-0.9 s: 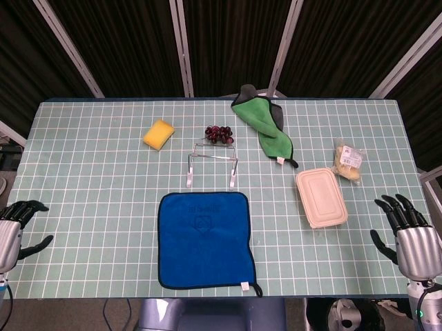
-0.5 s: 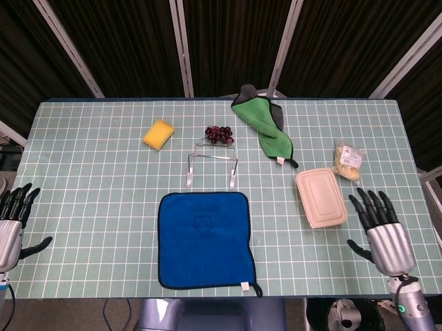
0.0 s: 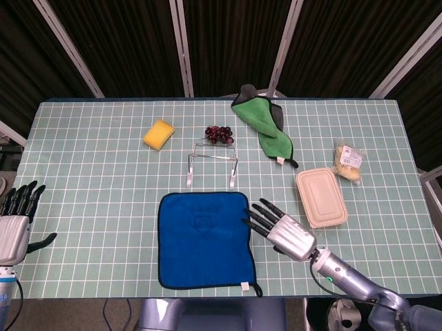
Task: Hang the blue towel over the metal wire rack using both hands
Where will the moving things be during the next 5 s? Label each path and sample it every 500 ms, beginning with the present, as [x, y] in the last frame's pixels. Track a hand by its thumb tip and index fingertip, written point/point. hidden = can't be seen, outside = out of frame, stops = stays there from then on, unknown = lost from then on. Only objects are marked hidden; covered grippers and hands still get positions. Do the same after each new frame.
left robot hand: [56, 234]/[45, 185] [50, 236]/[39, 188] [53, 237]/[42, 188] [55, 238]/[45, 189] [56, 238]/[47, 190] [61, 238]/[54, 191] [102, 242]/[109, 214] [142, 240]/[157, 222] [158, 239]/[173, 225] [168, 239]/[181, 227] [175, 237]/[183, 229]
right robot hand: [274, 248]/[242, 220] [247, 248]/[219, 237] [245, 246]/[220, 233] [239, 244]/[213, 231] [232, 241]/[211, 231] [228, 240]/[218, 234] [225, 241]/[219, 237] stops

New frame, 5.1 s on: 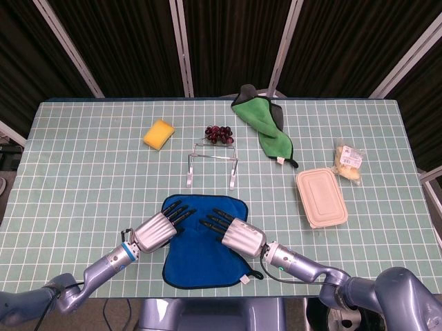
blue towel: [205, 242] [205, 229] [202, 199] [201, 176] [201, 161] [200, 157] [199, 161] [199, 165] [200, 167] [204, 170] [204, 169]
left robot hand: [177, 236]/[183, 230] [175, 219]/[181, 212] [166, 186]/[172, 178] [170, 159]/[176, 150] [172, 145]/[178, 136] [168, 141]/[173, 132] [164, 145]/[169, 137] [160, 148]/[165, 141] [162, 150]/[166, 142] [164, 165]/[171, 117] [150, 164]/[154, 120]
right robot hand: [222, 242]/[216, 239] [225, 226]/[218, 221] [231, 188]/[224, 179] [228, 162]/[221, 152] [226, 142]/[219, 132] [229, 138]/[223, 129] [230, 147]/[225, 138] [234, 150]/[228, 143] [235, 152]/[230, 144] [240, 165]/[224, 128] [245, 168]/[230, 127]

